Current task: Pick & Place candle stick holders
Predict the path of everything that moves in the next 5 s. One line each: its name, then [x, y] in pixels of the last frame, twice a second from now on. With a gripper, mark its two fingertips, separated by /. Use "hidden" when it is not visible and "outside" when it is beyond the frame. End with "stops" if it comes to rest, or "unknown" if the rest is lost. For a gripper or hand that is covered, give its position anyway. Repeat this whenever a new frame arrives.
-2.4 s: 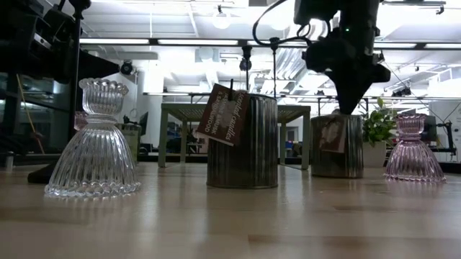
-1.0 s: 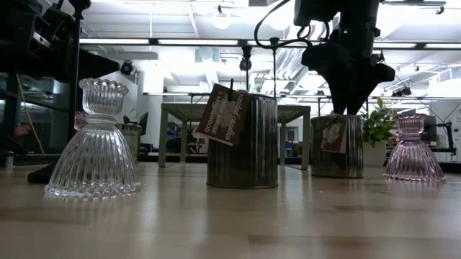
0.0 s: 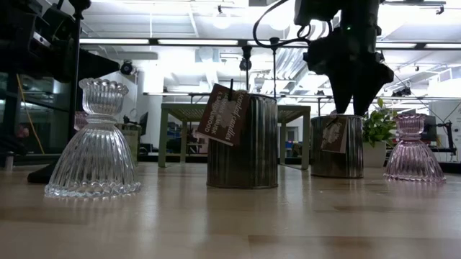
robot's right gripper: [342, 114]/[357, 119] [337, 110]/[357, 120] [326, 112]/[347, 122] [323, 126]/[344, 134] [325, 121]/[349, 134] [326, 118]/[350, 133] [331, 106]/[354, 120] [327, 91]/[349, 109] [325, 89]/[344, 108] [314, 68]/[326, 96] [319, 84]/[332, 102]

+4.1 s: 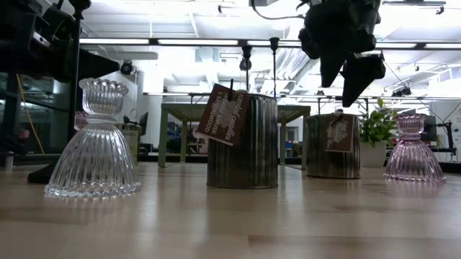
ribbed metal tin candle with tag: [333, 146] [333, 146] [333, 146] [333, 146] [333, 146] [333, 146] [333, 146] [333, 146] [333, 146] [328, 130] [319, 91]
robot's right gripper: [326, 89]/[345, 107] [317, 69]/[328, 97] [321, 85]/[335, 102] [323, 93]/[339, 105] [327, 101]/[343, 108] [323, 114]/[341, 118] [321, 121]/[340, 124] [322, 133]/[342, 133] [325, 133]/[344, 134] [325, 131]/[342, 133] [322, 88]/[338, 95]

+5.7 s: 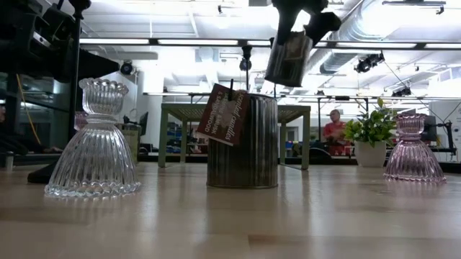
ribbed metal tin candle with tag: [289, 60] [285, 78] [281, 81] [285, 87] [284, 90] [283, 91] [282, 91] stops
robot's right gripper: [283, 46]/[302, 57] [277, 66]/[297, 73] [268, 72]/[288, 78] [276, 79]/[297, 83] [275, 83]/[295, 87] [273, 87]/[293, 91] [272, 87]/[292, 91] [270, 86]/[290, 91] [266, 86]/[288, 92] stops

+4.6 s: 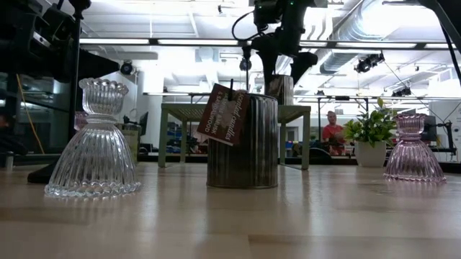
robot's left gripper: [118, 68]/[118, 68] [118, 68]/[118, 68] [118, 68]/[118, 68] [118, 68]/[118, 68] [118, 68]/[118, 68] [118, 68]/[118, 68] [118, 68]/[118, 68] [118, 68]/[118, 68] [118, 68]/[118, 68] [118, 68]/[118, 68] [117, 65]/[112, 60]
robot's right gripper: [268, 84]/[290, 89] [266, 83]/[288, 89] [264, 82]/[286, 88] [264, 81]/[286, 87] [267, 67]/[289, 74] [296, 44]/[316, 49] [329, 62]/[347, 72] [349, 78]/[361, 85] [337, 75]/[352, 81] [332, 75]/[348, 81] [333, 75]/[349, 82]

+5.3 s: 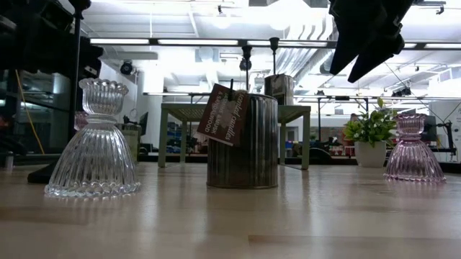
tall black candlestick holder: [73, 92] [73, 92] [73, 92] [73, 92] [73, 92] [74, 92] [75, 92] [86, 83] [125, 51] [164, 19] [192, 28]
robot's left gripper: [100, 51]/[88, 43] [88, 46]/[73, 36] [93, 65]/[75, 56] [94, 51]/[64, 37] [96, 46]/[65, 30] [94, 36]/[70, 23] [85, 31]/[80, 28] [99, 18]/[99, 18] outside outside [204, 20]/[204, 20]

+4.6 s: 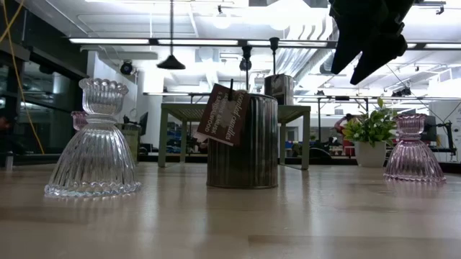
tall black candlestick holder: [172, 12] [197, 32] [222, 53] [220, 59] [225, 66] [223, 69] stops
robot's left gripper: outside [209, 21]/[209, 21] [225, 34]/[225, 34] [224, 41]/[224, 41] [227, 49]/[227, 49] [225, 54]/[225, 54] [225, 54]/[225, 54] [225, 54]/[225, 54] [226, 57]/[226, 57] [226, 58]/[227, 57] [225, 58]/[229, 54]

